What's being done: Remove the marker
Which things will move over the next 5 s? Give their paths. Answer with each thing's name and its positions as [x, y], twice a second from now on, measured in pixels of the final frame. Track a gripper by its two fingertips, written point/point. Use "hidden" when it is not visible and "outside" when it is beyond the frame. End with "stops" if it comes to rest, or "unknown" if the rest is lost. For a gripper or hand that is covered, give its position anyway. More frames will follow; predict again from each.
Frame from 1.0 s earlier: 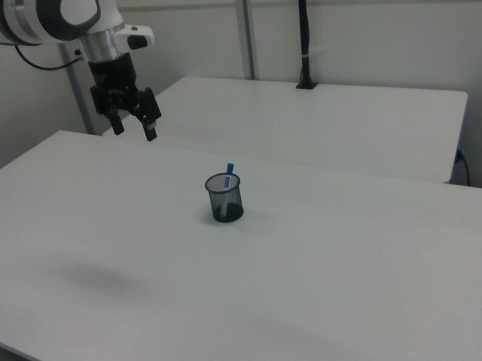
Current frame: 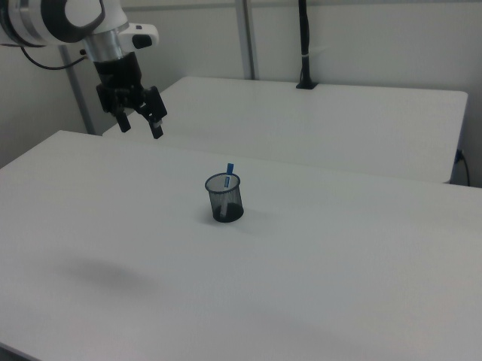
blue and white marker: [227, 190] [227, 190] [227, 190] [227, 190] [227, 190] [228, 190] [229, 191] [209, 182] [189, 174] [170, 168] [161, 184]
gripper: [159, 136]/[129, 131] [185, 135]/[156, 129] [215, 141]/[188, 136] [241, 158]/[217, 155] [244, 170]/[226, 167] [239, 173]/[231, 172] [239, 173]/[233, 172] [240, 161]/[235, 161] [229, 129]/[224, 128] [181, 147]/[177, 145] [153, 180]/[148, 179]

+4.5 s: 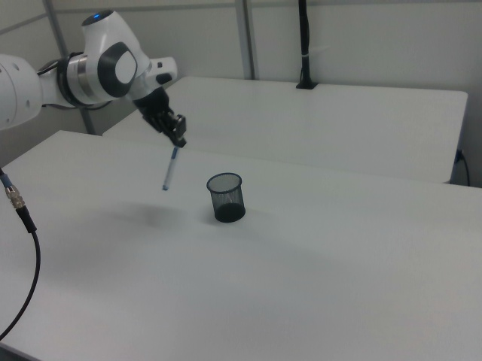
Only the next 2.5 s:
blue and white marker: [171, 166] [162, 183] [153, 199] [145, 212] stops
gripper: [185, 144]/[180, 143] [154, 178]/[149, 177] [149, 199]/[142, 197] [156, 191]/[140, 188] [169, 153]/[142, 150] [164, 135]/[135, 130]

